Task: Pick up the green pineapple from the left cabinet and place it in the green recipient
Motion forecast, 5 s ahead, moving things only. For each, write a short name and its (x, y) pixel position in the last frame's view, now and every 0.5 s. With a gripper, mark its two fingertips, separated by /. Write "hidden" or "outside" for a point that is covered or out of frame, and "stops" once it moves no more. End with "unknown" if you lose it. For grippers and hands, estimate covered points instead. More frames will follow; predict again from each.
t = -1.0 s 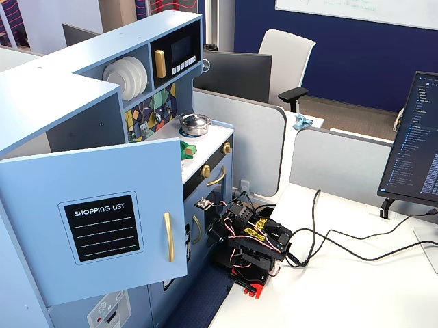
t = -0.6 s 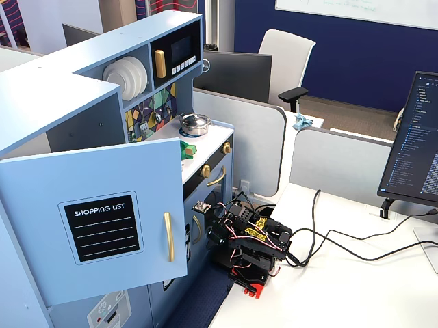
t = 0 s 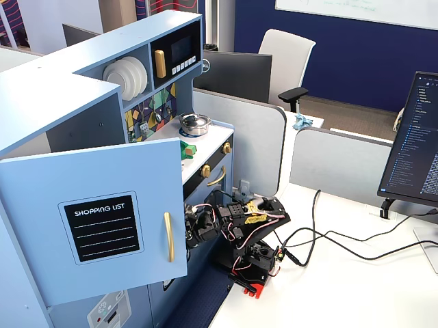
black robot gripper: (171, 246)/(172, 238) (151, 236)/(153, 220) (137, 236)/(140, 219) (126, 233)/(129, 216) (118, 232)/(120, 219) (114, 230)/(116, 221) (119, 225)/(121, 217) (155, 194)/(158, 187) (157, 165)/(162, 158) (140, 151)/(146, 145) (147, 164)/(152, 158)

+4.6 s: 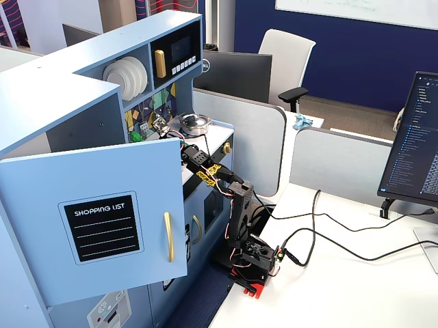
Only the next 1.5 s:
black robot gripper: (137, 148)/(142, 142) (150, 168)/(154, 162) (162, 188)/(166, 183) (172, 204)/(175, 199)

